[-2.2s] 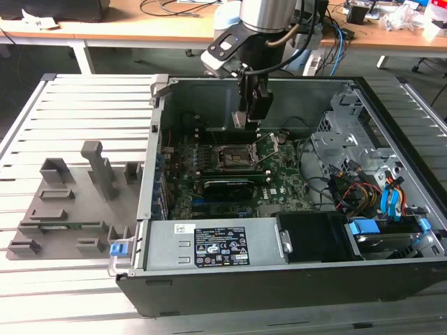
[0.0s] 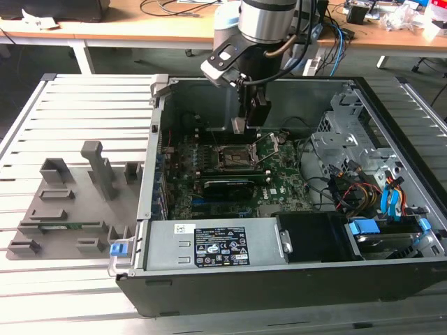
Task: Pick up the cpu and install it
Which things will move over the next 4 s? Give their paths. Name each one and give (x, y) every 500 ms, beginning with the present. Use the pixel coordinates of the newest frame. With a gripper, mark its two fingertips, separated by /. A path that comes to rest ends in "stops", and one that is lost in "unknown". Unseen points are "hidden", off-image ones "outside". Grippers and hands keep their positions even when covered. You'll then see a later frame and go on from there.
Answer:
silver square CPU: (245, 125) (244, 128) (244, 130) (243, 132) (243, 134) (243, 136) stops
gripper: (248, 136)/(244, 122) (248, 139)/(243, 124) (247, 141)/(243, 126) (247, 143)/(243, 128) (247, 145)/(242, 130) (246, 146)/(242, 132) (246, 148)/(242, 134) stops

